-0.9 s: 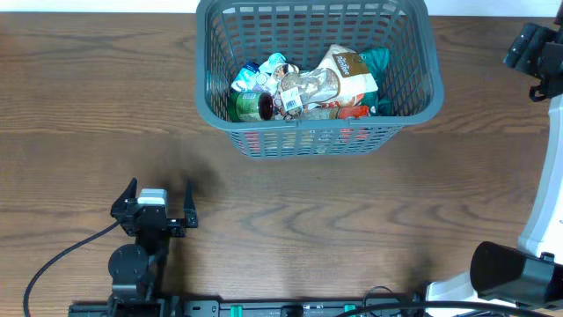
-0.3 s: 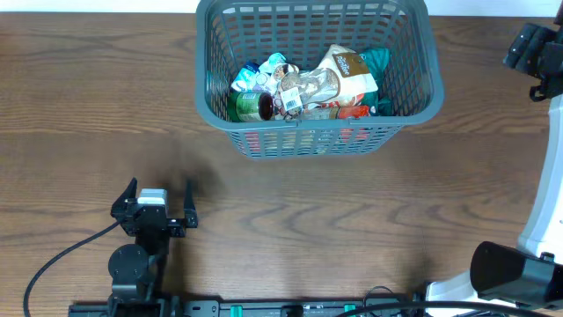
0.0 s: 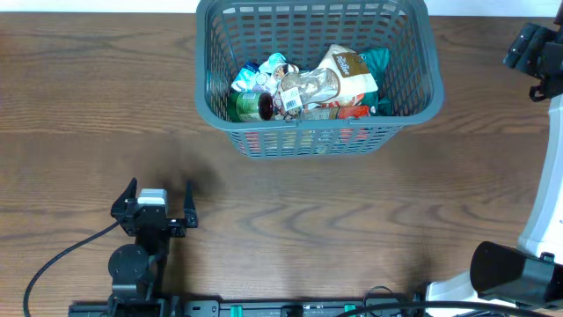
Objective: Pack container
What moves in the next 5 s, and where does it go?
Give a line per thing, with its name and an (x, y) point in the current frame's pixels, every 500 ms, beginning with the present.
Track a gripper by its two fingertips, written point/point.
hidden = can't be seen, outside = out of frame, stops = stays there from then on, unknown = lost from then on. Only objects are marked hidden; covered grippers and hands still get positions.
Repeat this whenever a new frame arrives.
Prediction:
right gripper: outside outside outside (526, 110)/(561, 114) (482, 141)/(555, 140) (434, 158)/(519, 154) (424, 162)/(502, 159) (413, 166)/(485, 165) (409, 168)/(478, 167) (406, 170)/(473, 169) (402, 170)/(468, 169)

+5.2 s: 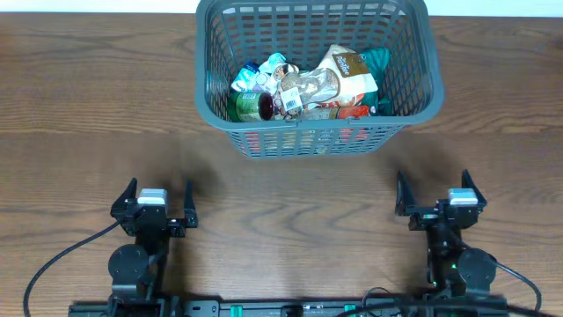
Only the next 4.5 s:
right gripper: (399, 171)/(465, 169) (389, 172)/(454, 168) (393, 171)/(458, 170) stops

